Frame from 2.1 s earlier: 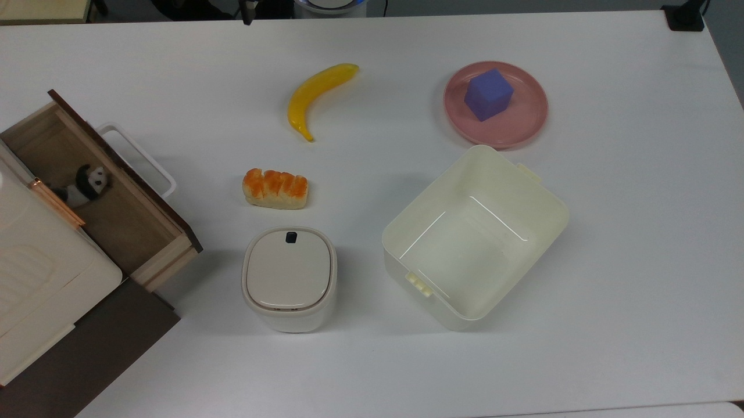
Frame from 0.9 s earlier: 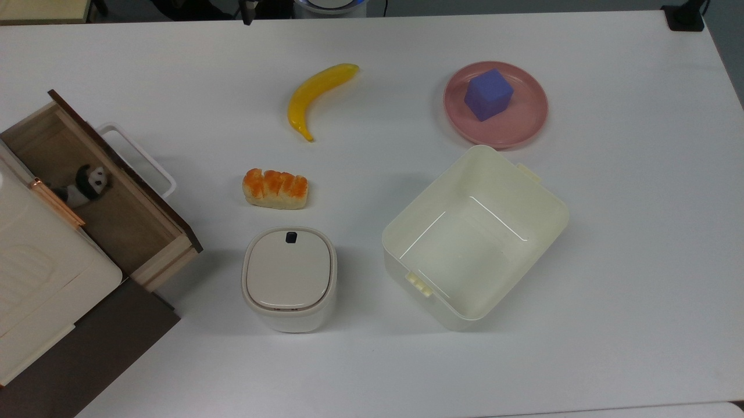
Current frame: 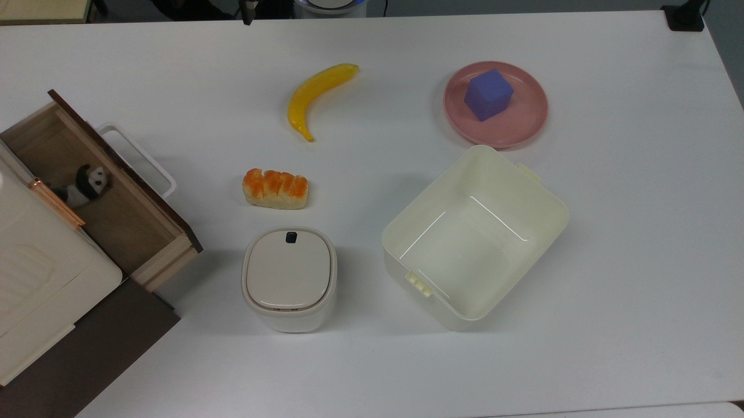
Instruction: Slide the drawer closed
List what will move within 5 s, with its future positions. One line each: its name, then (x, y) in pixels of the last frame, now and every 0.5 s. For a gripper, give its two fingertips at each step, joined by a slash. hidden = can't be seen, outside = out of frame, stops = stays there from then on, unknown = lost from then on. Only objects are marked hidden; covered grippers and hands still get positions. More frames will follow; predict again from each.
wooden drawer with white handle: (88, 199) (88, 199) (88, 199) (88, 199) (88, 199) (88, 199) (87, 199) (80, 205) (71, 212) (59, 221) (40, 235)
toy panda: (83, 187) (83, 187) (83, 187) (83, 187) (83, 187) (83, 187) (81, 188) (74, 193) (65, 200) (59, 204) hidden
black robot gripper: (245, 22)/(249, 23) (242, 24)/(245, 25) (203, 44)/(209, 47) (170, 86)/(175, 90) (150, 107)/(155, 110) (165, 133)/(169, 137) (159, 154)/(164, 158) (150, 168)/(156, 173) (140, 174)/(147, 179) (123, 179)/(130, 183) (97, 186)/(104, 190)

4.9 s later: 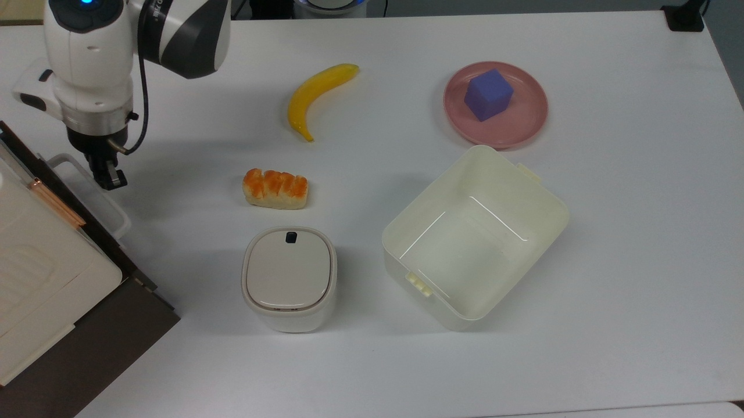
black robot gripper: (100, 185)/(107, 189) (88, 188)/(95, 192) (88, 189)/(95, 193) (125, 179)/(131, 182) (182, 106)/(188, 110) (224, 37)/(228, 40) outside outside outside outside outside

